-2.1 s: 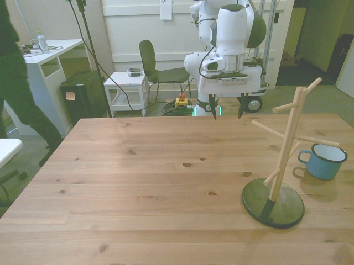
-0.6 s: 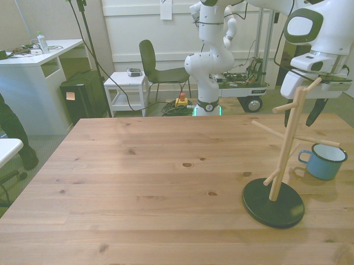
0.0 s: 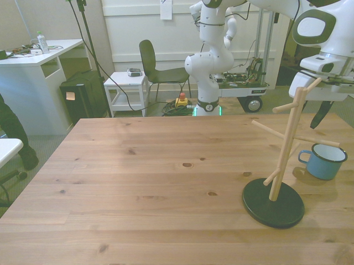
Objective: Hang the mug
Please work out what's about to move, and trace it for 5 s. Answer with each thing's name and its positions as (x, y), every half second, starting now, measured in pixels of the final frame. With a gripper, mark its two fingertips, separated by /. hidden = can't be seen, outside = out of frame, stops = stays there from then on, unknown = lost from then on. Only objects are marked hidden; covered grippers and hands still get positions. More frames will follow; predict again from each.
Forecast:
blue enamel mug: (325, 162) (325, 162) (325, 162) (325, 162) (325, 162) (325, 162) (325, 162) (326, 162) (328, 162) (328, 159) (329, 154)
robot gripper: (292, 129)/(312, 128) (318, 137)/(337, 136) (324, 144)/(343, 143) (327, 149)/(345, 148) (329, 154)/(346, 152) (332, 160)/(347, 157) (333, 162)/(345, 161) (334, 162)/(341, 162) (333, 162)/(338, 162) (334, 158)/(338, 159) (337, 152)/(341, 153)

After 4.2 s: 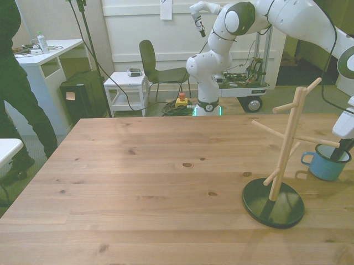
blue enamel mug: (328, 162) (329, 157) (329, 152) (330, 146) (325, 143) (316, 141) (312, 141) (325, 124) (337, 100) (334, 76) (329, 75)
robot gripper: (332, 162)/(337, 163) (335, 156)/(339, 157) (338, 149)/(342, 150) (341, 143)/(344, 144) (337, 139)/(342, 140) (328, 136)/(335, 137) (325, 136)/(331, 137) (332, 116)/(342, 117) (340, 90)/(352, 92) (340, 66)/(351, 67) (337, 65)/(349, 67)

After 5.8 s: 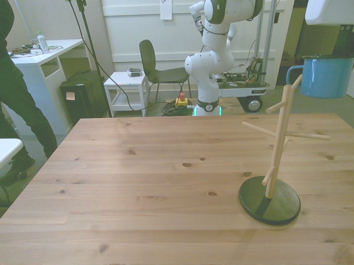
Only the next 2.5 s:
blue enamel mug: (324, 76) (322, 84) (312, 94) (302, 104) (295, 110) (293, 110)
robot gripper: (334, 66)/(347, 67) (331, 75)/(345, 76) (329, 73)/(348, 75) (327, 72)/(352, 74) (326, 71)/(353, 73) outside

